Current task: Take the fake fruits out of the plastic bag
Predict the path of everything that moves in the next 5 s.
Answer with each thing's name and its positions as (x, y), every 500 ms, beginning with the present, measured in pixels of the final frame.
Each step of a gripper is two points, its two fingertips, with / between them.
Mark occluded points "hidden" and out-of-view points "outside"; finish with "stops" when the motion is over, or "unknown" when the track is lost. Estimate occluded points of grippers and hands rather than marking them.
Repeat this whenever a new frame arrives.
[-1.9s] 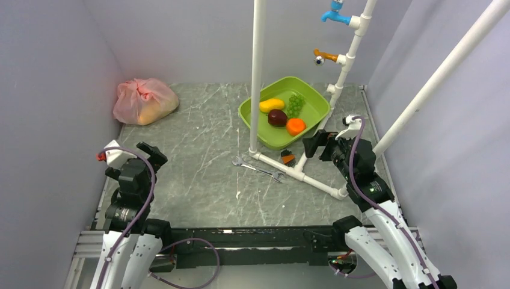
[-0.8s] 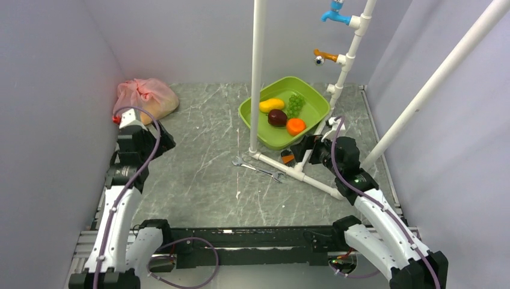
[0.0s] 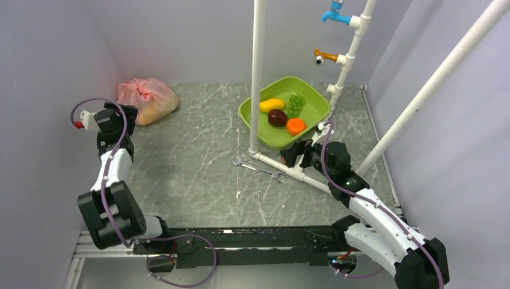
pink plastic bag: (145, 101) (145, 101) (148, 101) (151, 100) (160, 104) (196, 137) (215, 163) (216, 171) (210, 173) stops
robot's left gripper: (126, 128)/(132, 107) (127, 119)/(128, 99) (138, 107)/(141, 88) (138, 105)/(140, 99) (149, 111)/(149, 111) (186, 144)/(186, 144) (204, 178)/(204, 178) (205, 190)/(211, 188) (190, 156)/(206, 159) (192, 161)/(207, 168) (197, 164)/(205, 168)
robot's right gripper: (282, 151)/(301, 147) (281, 150)/(301, 146) (282, 150)/(301, 146) (282, 150)/(302, 146) (282, 150)/(302, 147) (283, 154)/(303, 151) (261, 178)/(280, 171) (237, 196)/(256, 183) (227, 189)/(247, 176) (227, 183)/(249, 172) (217, 176)/(239, 166)

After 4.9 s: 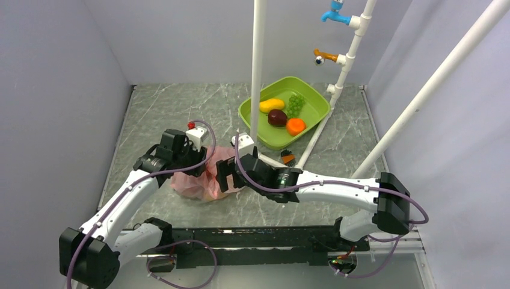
robot's left gripper: (196, 164)/(206, 168) (198, 162)/(198, 162) (198, 160)/(198, 160) (194, 158)/(194, 158) (189, 157)/(189, 157) (179, 153)/(179, 153) (170, 155)/(170, 155) (174, 153)/(174, 153) (177, 154)/(177, 154) (174, 153)/(174, 153) (170, 152)/(170, 152)
robot's right gripper: (217, 177)/(240, 166) (212, 168)/(234, 160) (201, 167)/(222, 162) (215, 165)/(216, 165) (225, 162)/(225, 161) (229, 164)/(229, 164) (244, 167)/(244, 167) (237, 168)/(248, 162) (209, 176)/(224, 158) (212, 157)/(214, 155) (229, 166)/(230, 166)

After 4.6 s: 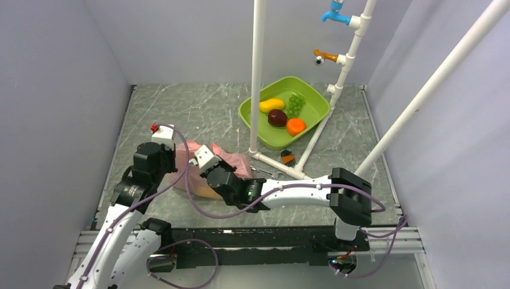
pink plastic bag: (210, 172) (214, 173) (218, 175) (217, 177) (219, 178) (220, 177) (219, 176) (220, 176) (216, 176) (214, 175) (208, 171)
robot's left gripper: (172, 153)/(172, 153) (170, 152)/(170, 152) (172, 152)/(181, 154) (184, 142)/(202, 149) (191, 152)/(211, 168) (201, 149)/(201, 149) (179, 144)/(179, 144) (177, 140)/(177, 140) (174, 139)/(174, 139) (170, 139)/(170, 139) (142, 145)/(142, 145)
robot's right gripper: (215, 157)/(215, 157) (235, 166)/(235, 166) (241, 169)/(241, 169) (241, 169)/(241, 169) (236, 170)/(237, 170) (239, 169)/(239, 169) (252, 172)/(253, 172) (264, 181)/(267, 180) (242, 165)/(261, 150) (230, 162)/(234, 157) (215, 109)/(215, 109)

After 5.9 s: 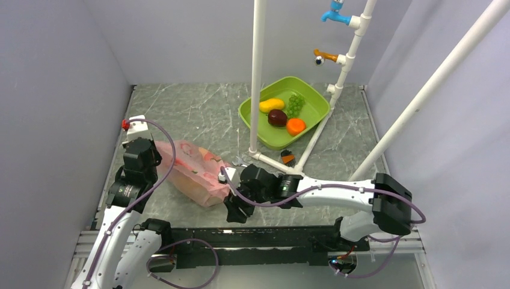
pink plastic bag: (194, 172) (195, 171) (195, 170) (195, 171) (196, 175) (199, 180) (201, 185) (202, 187) (203, 189) (199, 180) (194, 171)
green fake pear: hidden hidden hidden hidden hidden hidden (206, 190) (208, 191) (209, 191) (206, 179) (204, 169)
orange-yellow fake mango: hidden hidden hidden hidden hidden hidden (192, 187) (191, 188) (192, 187) (185, 172) (177, 158)
robot's left gripper: (145, 143)/(145, 143) (145, 143)/(145, 143) (146, 143)/(146, 143) (146, 143)/(146, 143) (149, 141)/(149, 141) (155, 158)/(155, 158) (147, 159)/(174, 157) (184, 160)/(203, 171) (189, 169)/(209, 184) (179, 148)/(179, 148) (155, 142)/(155, 142)
robot's right gripper: (228, 220)/(232, 209) (235, 199)/(247, 175) (205, 168)/(212, 161) (190, 162)/(190, 162) (196, 174)/(196, 174) (195, 201)/(196, 199) (202, 213)/(210, 203) (205, 211)/(215, 200) (211, 211)/(220, 201) (219, 201)/(223, 197) (224, 173)/(230, 169)

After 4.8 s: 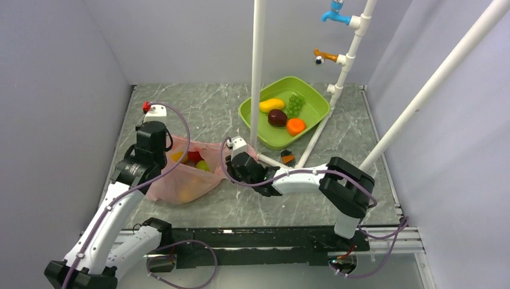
pink plastic bag: (194, 170) (195, 173) (194, 181) (193, 187) (194, 185) (194, 186) (195, 183) (198, 181) stops
green fake pear: (204, 168) (203, 172) hidden hidden (198, 179) hidden (203, 178) hidden (206, 181) stops
robot's left gripper: (151, 135)/(151, 135) (158, 143)/(158, 143) (157, 152)/(157, 152) (160, 152)/(160, 152) (161, 152)/(161, 152) stops
robot's right gripper: (227, 170)/(230, 169) (190, 170)/(201, 159) (184, 218)/(186, 215) (191, 194)/(197, 187) (202, 181)/(208, 176) (182, 189)/(184, 187) (217, 192)/(219, 190) (211, 187)/(216, 182) (193, 176)/(201, 169) (197, 177)/(210, 164) (195, 175)/(207, 162)

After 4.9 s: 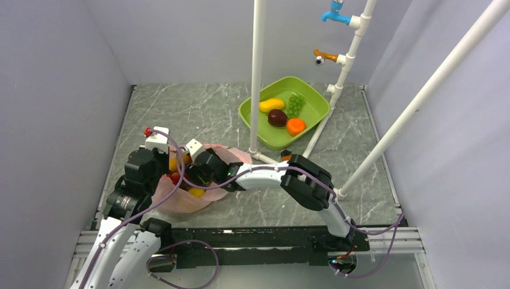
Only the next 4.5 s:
green fake pear: (204, 180) (206, 170) (209, 159) (221, 147) (269, 137) (282, 127) (280, 131) stops
robot's right gripper: (195, 175)/(208, 162) (194, 174)/(207, 162) (190, 165)/(204, 155) (217, 144)/(231, 134) (285, 131)/(304, 130) (276, 119)/(292, 119) (273, 123)/(290, 122) (278, 130)/(298, 130) (262, 166)/(279, 156) (205, 190)/(215, 175)

